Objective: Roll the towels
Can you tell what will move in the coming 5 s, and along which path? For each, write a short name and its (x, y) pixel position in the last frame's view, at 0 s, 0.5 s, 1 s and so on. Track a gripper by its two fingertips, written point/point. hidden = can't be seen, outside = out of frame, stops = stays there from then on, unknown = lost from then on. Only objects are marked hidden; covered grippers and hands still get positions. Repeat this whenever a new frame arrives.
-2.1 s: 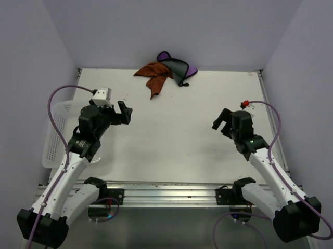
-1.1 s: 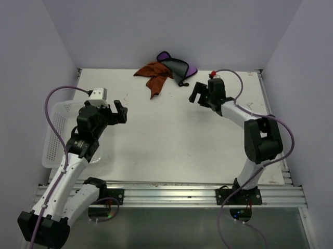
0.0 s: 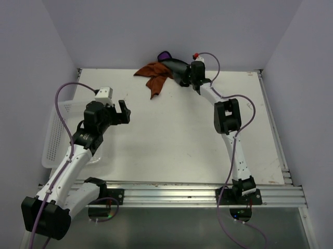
purple and grey towel: (177, 68) (177, 85) (177, 111) (179, 125) (180, 136) (179, 135) (178, 135) (177, 134) (176, 135) (174, 137) (172, 137)
robot's left gripper: (111, 111)/(129, 111) (109, 109)/(127, 109) (121, 110)/(138, 113) (129, 113)/(145, 117) (162, 138)/(175, 149) (176, 144)/(186, 157) (179, 150)/(185, 159) (175, 156)/(175, 156) (168, 155)/(168, 155) (163, 157)/(163, 157) (161, 158)/(161, 158)
robot's right gripper: (182, 77)/(182, 77) (182, 64)/(183, 64) (189, 111)/(189, 111) (196, 123)/(210, 126) (212, 133)/(218, 135) (214, 134)/(220, 137) (214, 135)/(220, 137) (211, 134)/(217, 136) (195, 138)/(202, 139) (191, 140)/(197, 142) (192, 137)/(192, 137)

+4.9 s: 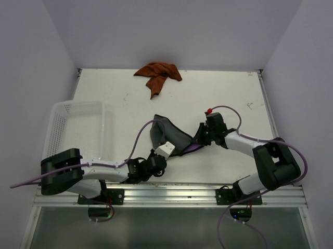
purple and grey towel: (172, 137) (172, 134) (178, 131) (180, 130) (180, 132) (181, 132) (181, 133) (181, 133) (181, 133) (182, 133) (180, 136)
robot's left gripper: (161, 158)/(161, 158) (159, 158)/(159, 158) (159, 158)/(159, 158) (152, 151)/(167, 159) (142, 131)/(157, 131) (143, 118)/(154, 115) (147, 113)/(154, 111) (148, 112)/(154, 111) (151, 109)/(156, 109) (154, 111)/(156, 111) (152, 114)/(152, 114)
robot's right gripper: (192, 141)/(192, 141) (190, 114)/(190, 114) (193, 102)/(193, 102) (193, 103)/(193, 103) (196, 111)/(196, 111) (201, 111)/(201, 111) (203, 112)/(203, 112) stops

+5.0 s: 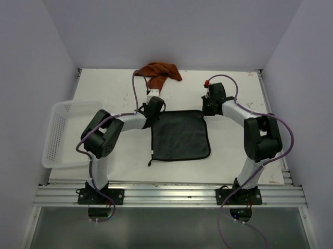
purple and grey towel: (180, 136) (174, 136) (172, 139) (172, 143) (174, 147) (174, 150) (174, 152) stops
robot's left gripper: (151, 114)/(151, 114) (143, 113)/(143, 113) (140, 117)/(140, 117) (142, 123)/(142, 123) (143, 134)/(143, 134) (141, 137)/(141, 137) (143, 143)/(143, 143) (143, 147)/(143, 147) (144, 150)/(144, 150) (145, 151)/(145, 151) (140, 148)/(149, 150)
robot's right gripper: (203, 114)/(203, 114) (198, 112)/(198, 112) (199, 117)/(199, 117) (203, 126)/(203, 126) (205, 130)/(205, 130) (205, 137)/(205, 137) (206, 144)/(206, 144) (206, 148)/(206, 148) (204, 149)/(208, 149) (201, 143)/(207, 143) (198, 142)/(202, 142)

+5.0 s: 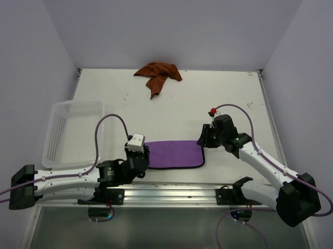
purple and grey towel: (174, 155) (174, 155) (174, 155) (174, 155) (175, 153) (175, 153) (175, 153) (173, 153) (177, 152) (184, 150) (183, 149)
robot's left gripper: (140, 148)/(149, 150) (150, 146)/(157, 148) (156, 139)/(156, 139) (151, 143)/(151, 143) (150, 145)/(150, 145) (150, 144)/(150, 144) (150, 143)/(150, 143) (150, 142)/(150, 142) (151, 144)/(151, 144) (150, 146)/(150, 146) (151, 147)/(151, 147)
robot's right gripper: (198, 142)/(202, 142) (197, 142)/(199, 142) (196, 143)/(198, 144) (196, 144)/(198, 144) (195, 138)/(200, 139) (198, 141)/(206, 142) (199, 152)/(206, 153) (199, 152)/(201, 152) (202, 151)/(202, 151) (210, 145)/(210, 145) (208, 140)/(208, 140)

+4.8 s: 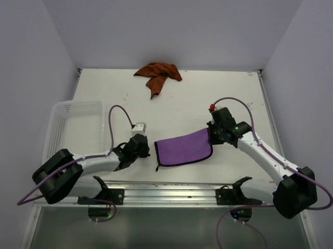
purple and grey towel: (184, 149) (181, 149) (176, 152) stops
robot's left gripper: (149, 148)/(149, 148) (155, 147)/(155, 147) (156, 148)/(156, 148) (156, 148)/(156, 148) (156, 149)/(156, 149) (156, 148)/(156, 148) (154, 149)/(154, 149) (152, 148)/(152, 148) (159, 132)/(159, 132) (166, 136)/(166, 136) (166, 143)/(166, 143)
robot's right gripper: (209, 141)/(209, 141) (200, 141)/(200, 141) (179, 145)/(179, 145) (165, 151)/(165, 151) (161, 152)/(162, 152) (161, 149)/(164, 148) (170, 138)/(171, 138) (169, 146)/(171, 145) (167, 142)/(173, 140) (182, 134)/(183, 134) (181, 138)/(181, 138)

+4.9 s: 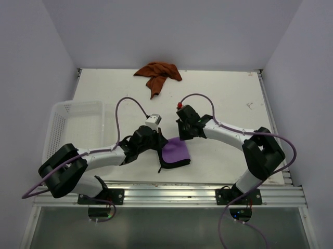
robot's left gripper: (167, 141)/(167, 141) (160, 147)/(160, 147) (159, 147)/(159, 147) (158, 147)/(158, 147) stops
robot's right gripper: (181, 138)/(181, 138) (180, 141)/(181, 140) (181, 143)/(183, 143) (179, 154)/(181, 154) (181, 148)/(184, 148) (183, 159)/(191, 159) (180, 156)/(189, 157) (183, 154)/(191, 156) (181, 154)/(187, 156) (179, 155)/(184, 157) (183, 157)/(183, 157)

